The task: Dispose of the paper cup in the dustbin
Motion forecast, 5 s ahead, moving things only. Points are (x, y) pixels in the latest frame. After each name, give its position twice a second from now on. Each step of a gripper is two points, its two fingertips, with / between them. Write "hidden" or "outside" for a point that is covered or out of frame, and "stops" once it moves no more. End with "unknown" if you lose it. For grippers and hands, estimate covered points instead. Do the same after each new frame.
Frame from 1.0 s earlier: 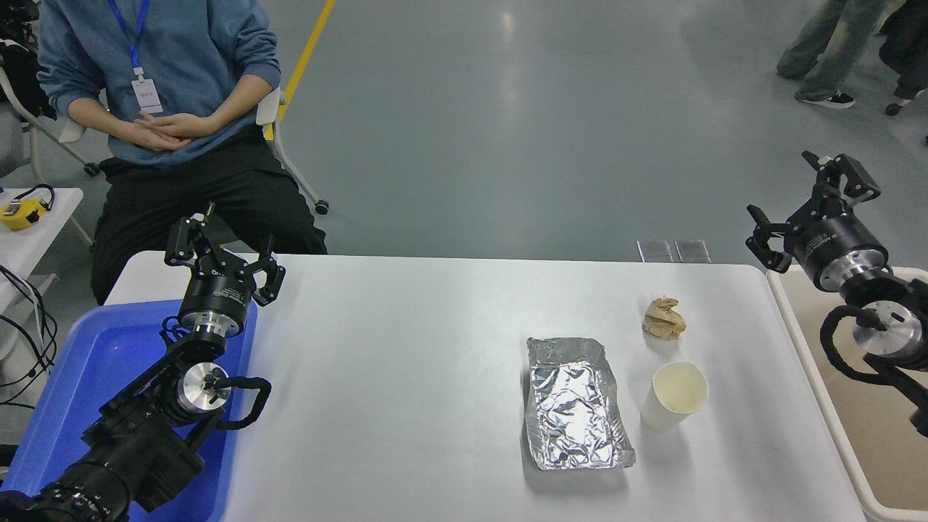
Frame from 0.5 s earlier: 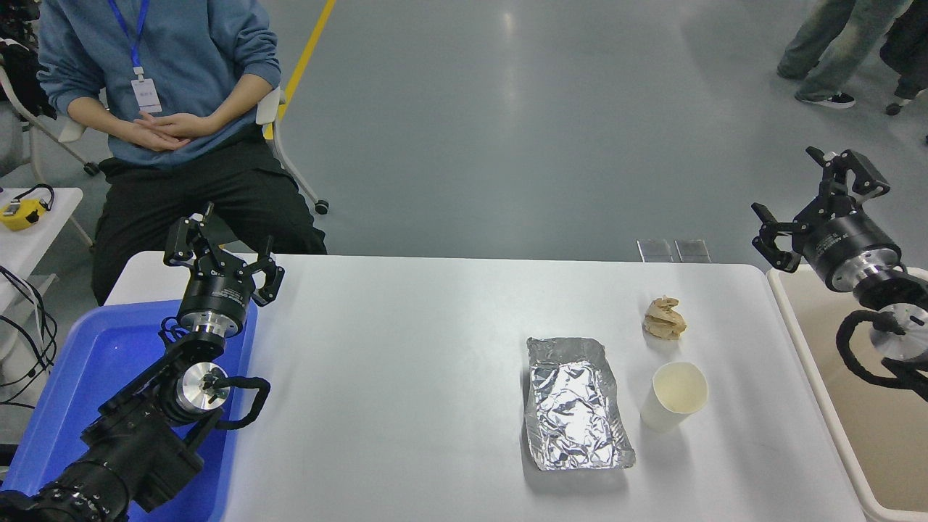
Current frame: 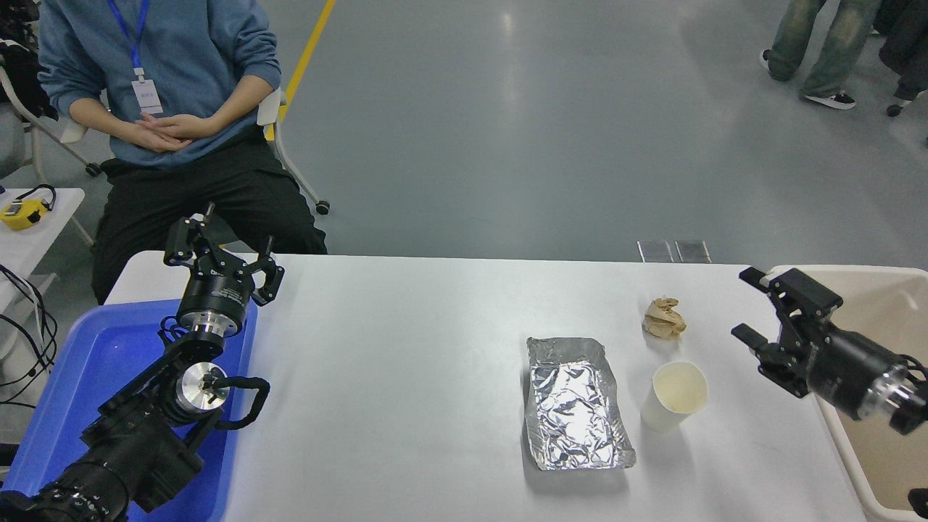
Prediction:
white paper cup: (674, 396) (674, 396) (672, 395) (664, 393) (664, 391) (664, 391) (666, 392) (668, 397) (667, 389) (680, 377) (725, 327)
robot's right gripper: (747, 259)/(734, 310) (734, 341)/(758, 366) (656, 360)/(683, 375) (662, 343)/(690, 355) (691, 355)/(724, 362) (659, 385)/(692, 389) (660, 387)/(688, 389) (677, 385)/(684, 386) (688, 389)/(688, 389) (695, 381)/(695, 381) (732, 335)/(732, 335)

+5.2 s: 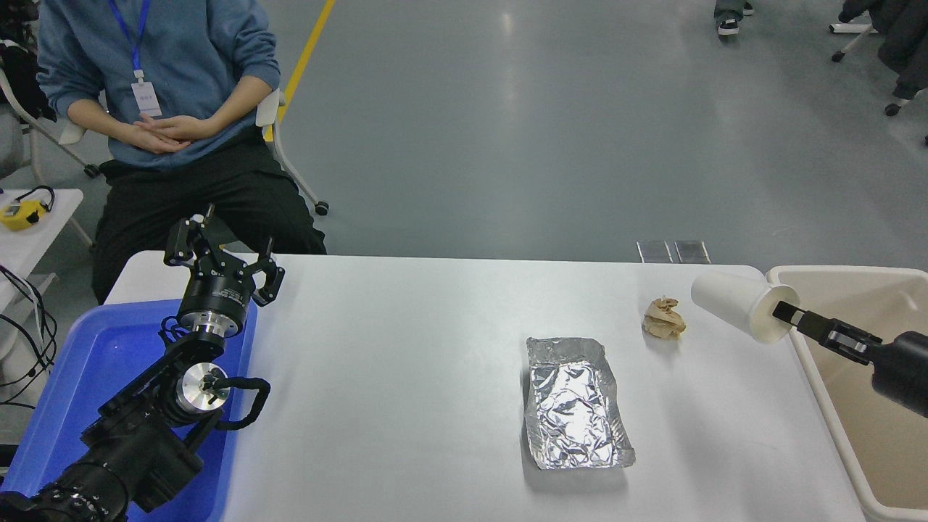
white paper cup: (744, 306) (853, 253) (922, 274) (896, 347) hidden hidden hidden hidden hidden hidden hidden
robot's right gripper: (769, 309)/(769, 309) (879, 260)/(879, 260) outside outside (881, 394)/(903, 411) (918, 360)/outside outside (883, 139)/(846, 196) (761, 129)/(718, 182) (730, 152)/(682, 197) (703, 167)/(652, 207)

